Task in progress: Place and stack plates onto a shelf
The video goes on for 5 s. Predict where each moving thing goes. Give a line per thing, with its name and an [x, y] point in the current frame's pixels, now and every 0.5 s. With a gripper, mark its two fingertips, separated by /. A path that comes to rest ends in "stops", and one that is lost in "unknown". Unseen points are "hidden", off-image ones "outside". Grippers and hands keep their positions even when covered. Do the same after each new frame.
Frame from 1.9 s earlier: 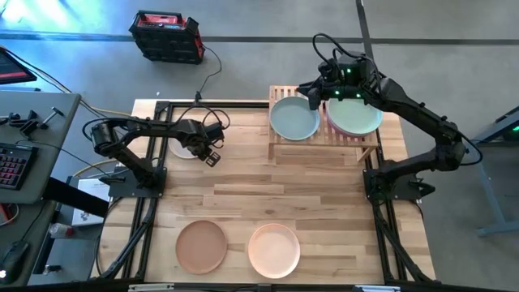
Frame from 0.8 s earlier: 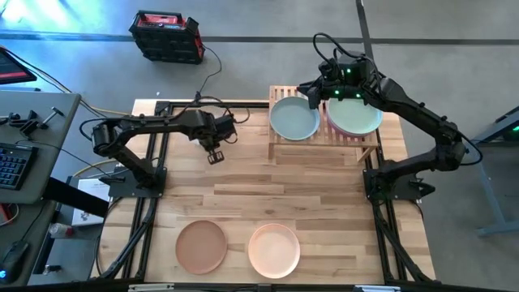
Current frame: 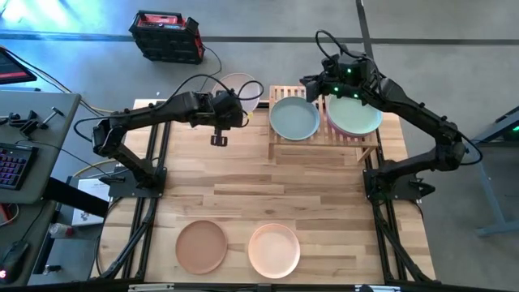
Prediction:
pale lavender plate: [236, 94] [247, 108] [254, 135] [254, 143] [253, 144] [253, 143] [255, 142] [257, 143] [260, 143] [267, 136] [275, 128]
robot's left gripper: [231, 120]/[231, 120] [234, 130]/[234, 130] [234, 152]/[234, 152] [234, 163]/[234, 163] [233, 161]/[233, 161] [234, 160]/[234, 160] [236, 159]/[236, 159] [238, 158]/[236, 160] [238, 152]/[235, 158] [239, 144]/[237, 151] [241, 141]/[240, 147]
robot's right gripper: [300, 81]/[303, 79] [296, 94]/[299, 93] [288, 118]/[290, 118] [276, 138]/[279, 138] [279, 141]/[282, 140] [278, 141]/[280, 140] [279, 140]/[280, 140] [281, 140]/[281, 140] [283, 140]/[283, 140] [287, 135]/[287, 135] [290, 128]/[290, 128]

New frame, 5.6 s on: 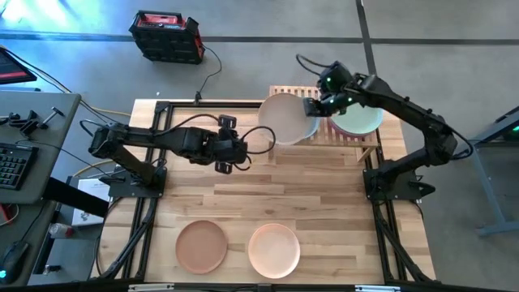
pale lavender plate: [285, 118] [293, 113] [296, 115] stops
robot's left gripper: [238, 136]/[237, 142] [236, 131]/[236, 138] [235, 129]/[235, 135] [235, 128]/[236, 135] [235, 129]/[235, 135] [231, 136]/[232, 142] [216, 143]/[218, 150] [200, 158]/[201, 164] [184, 175]/[186, 181] [186, 197]/[188, 203] [191, 216]/[192, 222]
robot's right gripper: [307, 115]/[307, 115] [316, 109]/[316, 109] [318, 111]/[318, 111] [318, 110]/[319, 110] [316, 106]/[319, 106] [303, 101]/[306, 101] [292, 117]/[294, 116] [285, 139]/[287, 137] [282, 153]/[285, 151] [280, 167]/[283, 165] [277, 179]/[280, 177]

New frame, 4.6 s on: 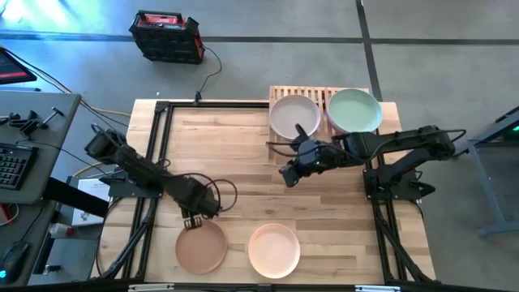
dusty brown plate: [201, 247] [201, 247] [201, 247] [201, 247] [201, 247] [200, 247] [202, 244] [211, 233] [227, 217] [239, 205] [246, 198]
robot's left gripper: [189, 202]/[190, 209] [191, 217]/[192, 223] [196, 216]/[197, 223] [195, 216]/[196, 222] [194, 219]/[195, 225] [195, 222]/[195, 223] [197, 221]/[197, 221] [207, 208]/[207, 208] [221, 192]/[221, 192] [231, 178]/[231, 178] [235, 175]/[235, 175]
robot's right gripper: [280, 171]/[282, 169] [277, 180]/[280, 178] [276, 180]/[279, 178] [276, 180]/[279, 178] [276, 180]/[279, 178] [277, 180]/[279, 178] [277, 180]/[279, 178] [275, 182]/[278, 180] [270, 189]/[273, 188] stops

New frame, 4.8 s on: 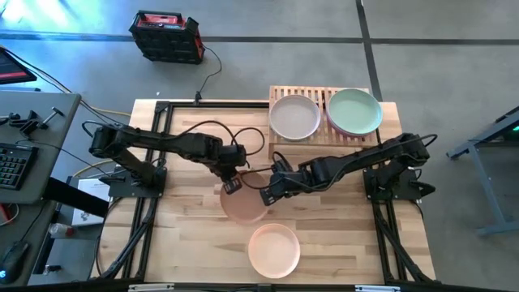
dusty brown plate: [246, 198] [247, 198] [249, 199] [252, 199] [257, 197] [266, 171] [282, 134] [290, 118] [292, 117] stops
robot's left gripper: [233, 175]/[233, 175] [238, 175]/[238, 175] [238, 176]/[239, 177] [239, 176]/[240, 179] [242, 169]/[244, 173] [237, 156]/[239, 160] [236, 143]/[238, 147] [233, 130]/[235, 134] [231, 124]/[234, 127] stops
robot's right gripper: [268, 191]/[271, 190] [270, 190]/[274, 188] [272, 190]/[273, 190] [273, 191]/[273, 191] [279, 193]/[279, 193] [286, 163]/[286, 163] [302, 122]/[302, 122] [313, 107]/[313, 107] [313, 107]/[313, 107] [312, 106]/[315, 106] [313, 103]/[316, 103]

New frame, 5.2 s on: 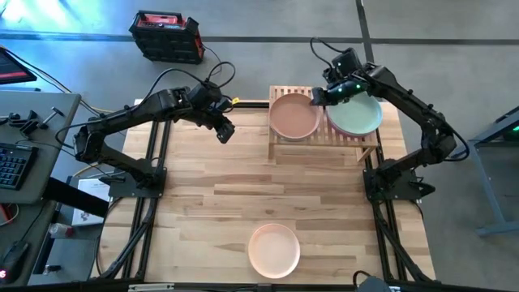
robot's left gripper: [231, 123]/[234, 126] [235, 139]/[237, 142] [230, 155]/[231, 159] [228, 166]/[229, 170] [227, 173]/[228, 177] stops
robot's right gripper: [310, 104]/[313, 104] [299, 125]/[302, 124] [292, 166]/[296, 164] [290, 207]/[294, 203] [286, 225]/[290, 221] [283, 230]/[287, 226] stops

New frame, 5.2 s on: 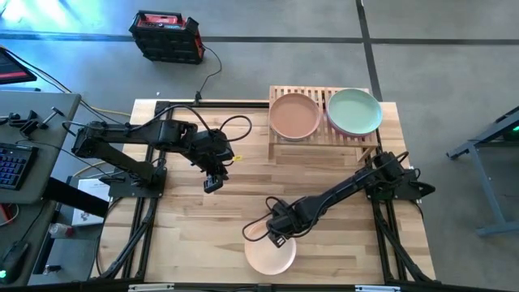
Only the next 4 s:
light peach plate: [270, 247] [270, 247] [271, 247] [276, 241] [283, 216] [290, 169] [297, 118] [296, 108] [295, 110]
robot's left gripper: [227, 174]/[228, 178] [227, 174]/[228, 178] [227, 174]/[228, 178] [227, 174]/[227, 178] [228, 166]/[229, 171] [228, 155]/[229, 159] [227, 144]/[229, 148] [225, 135]/[227, 139] [223, 130]/[226, 134]
robot's right gripper: [284, 231]/[288, 227] [284, 229]/[288, 225] [286, 230]/[289, 228] [293, 227]/[293, 227] [301, 205]/[301, 205] [310, 152]/[310, 152] [318, 107]/[318, 107] [318, 99]/[318, 99] [317, 102]/[317, 102]

